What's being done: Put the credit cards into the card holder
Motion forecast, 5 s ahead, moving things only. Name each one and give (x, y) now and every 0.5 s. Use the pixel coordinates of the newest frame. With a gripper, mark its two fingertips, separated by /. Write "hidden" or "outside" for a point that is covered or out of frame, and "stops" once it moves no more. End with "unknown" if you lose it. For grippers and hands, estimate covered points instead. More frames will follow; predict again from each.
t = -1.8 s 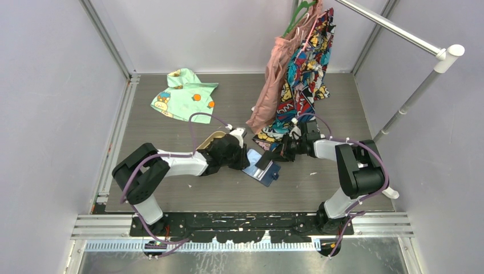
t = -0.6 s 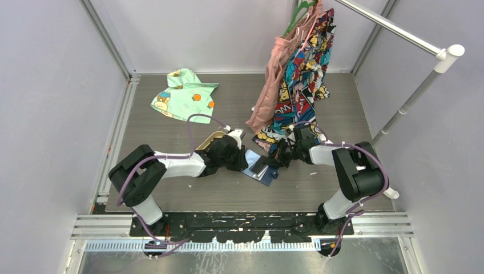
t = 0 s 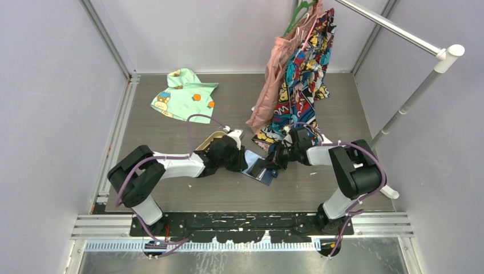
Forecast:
black credit card: (258, 167) (256, 165) (255, 163) hidden hidden hidden hidden hidden (255, 157) stops
robot's left gripper: (244, 165)/(247, 166) (244, 165)/(247, 166) (245, 169)/(249, 170) (262, 175)/(264, 176) (262, 170)/(266, 171) (260, 169)/(264, 171) (256, 167)/(262, 170) (252, 165)/(258, 168) (241, 154)/(247, 156) (241, 156)/(248, 158) (246, 156)/(252, 158)

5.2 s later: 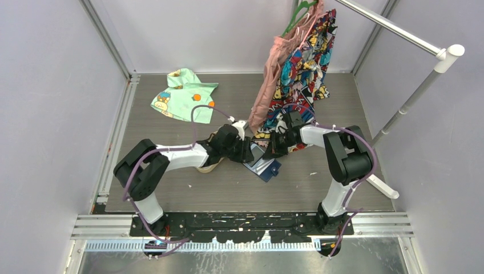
robot's right gripper: (264, 158)/(264, 158) (263, 157)/(263, 157) (263, 157)/(263, 157) (263, 157)/(263, 157) (262, 157)/(262, 157) (261, 159)/(263, 159) (264, 156)/(267, 157) (264, 162)/(266, 161) (266, 169)/(268, 168) (259, 157)/(261, 156) (261, 162)/(264, 161)

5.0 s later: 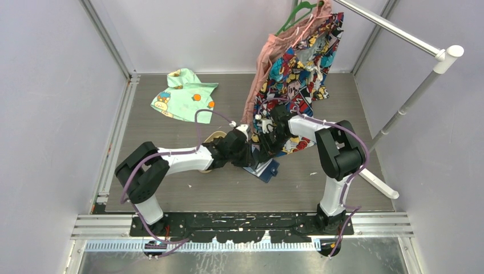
black credit card: (256, 159) hidden hidden hidden hidden hidden (264, 171) stops
robot's left gripper: (251, 162)/(255, 163) (257, 165)/(262, 166) (259, 164)/(260, 164) (256, 165)/(262, 169) (262, 172)/(270, 177) (263, 171)/(271, 174) (261, 162)/(269, 165) (217, 134)/(234, 137) (207, 142)/(219, 139) (208, 145)/(221, 140) (208, 150)/(222, 145)
robot's right gripper: (261, 161)/(263, 161) (268, 165)/(271, 164) (269, 161)/(272, 161) (275, 152)/(278, 152) (274, 153)/(277, 153) (268, 161)/(270, 161) (270, 162)/(272, 162) (271, 134)/(278, 122) (236, 146)/(241, 132) (221, 134)/(226, 130) (221, 139)/(224, 137)

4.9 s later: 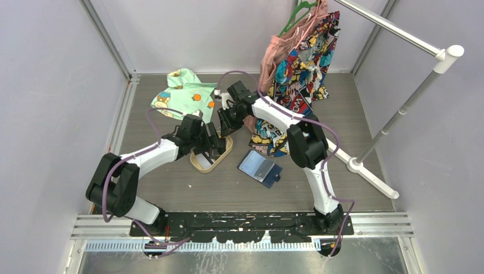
black credit card: (209, 155) (209, 155) (209, 155) (217, 153) (222, 152) (223, 152) (225, 150) (216, 151) stops
oval beige tray: (211, 151) (211, 151) (211, 151) (218, 150) (223, 149) (224, 148) (227, 146) (218, 148) stops
robot's left gripper: (209, 149)/(222, 144) (209, 152)/(222, 147) (212, 151)/(222, 146) (221, 146)/(226, 142) (228, 143)/(231, 140) (234, 141)/(237, 138) (231, 141)/(232, 141) (216, 147)/(217, 146) (220, 145)/(222, 143) (220, 145)/(223, 143) (224, 143)/(226, 141)
robot's right gripper: (221, 137)/(224, 136) (221, 143)/(223, 142) (221, 144)/(224, 143) (221, 132)/(224, 131) (227, 132)/(230, 131) (232, 133)/(235, 132) (235, 130)/(238, 129) (234, 133)/(237, 133) stops

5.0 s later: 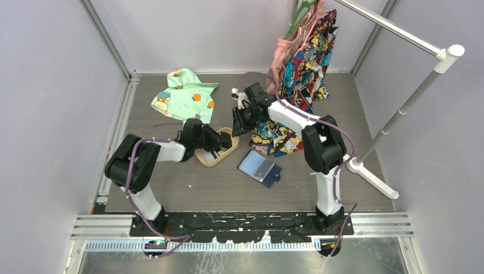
robot's left gripper: (225, 142)/(227, 140) (226, 140)/(226, 140) (222, 143)/(224, 141) (220, 145)/(222, 143) (219, 144)/(220, 143) (218, 147)/(219, 146) (216, 148)/(216, 147) (212, 151)/(213, 151) stops
robot's right gripper: (233, 135)/(236, 135) (233, 135)/(236, 135) (233, 135)/(236, 135) (233, 135)/(236, 134) (233, 135)/(236, 134) (233, 135)/(236, 134) (233, 134)/(236, 134) (231, 136)/(234, 135) (231, 136)/(234, 136) (228, 139)/(232, 138) (223, 144)/(227, 142)

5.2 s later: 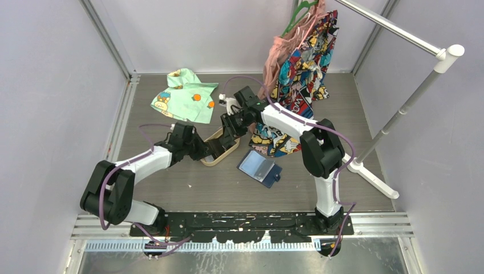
black credit card: (215, 149) (215, 149) (213, 148) (208, 145) (228, 148) (246, 150) (244, 152) (241, 154) (235, 160) (228, 169) (227, 170)
robot's left gripper: (212, 152)/(213, 152) (211, 152)/(211, 151) (210, 151)/(210, 151) (207, 147)/(207, 147) (228, 150)/(228, 150) (246, 153)/(246, 153) (246, 148)/(246, 152) (249, 148)/(249, 149) (234, 152)/(234, 152) (226, 162)/(226, 162) (227, 162)/(227, 162)
robot's right gripper: (222, 144)/(226, 142) (215, 153)/(217, 152) (218, 153)/(219, 152) (218, 148)/(224, 144) (247, 155)/(250, 149) (250, 156)/(251, 152) (251, 158)/(251, 158) (252, 162)/(252, 162) (263, 173)/(263, 171) (264, 189)/(264, 188) (262, 183)/(262, 182)

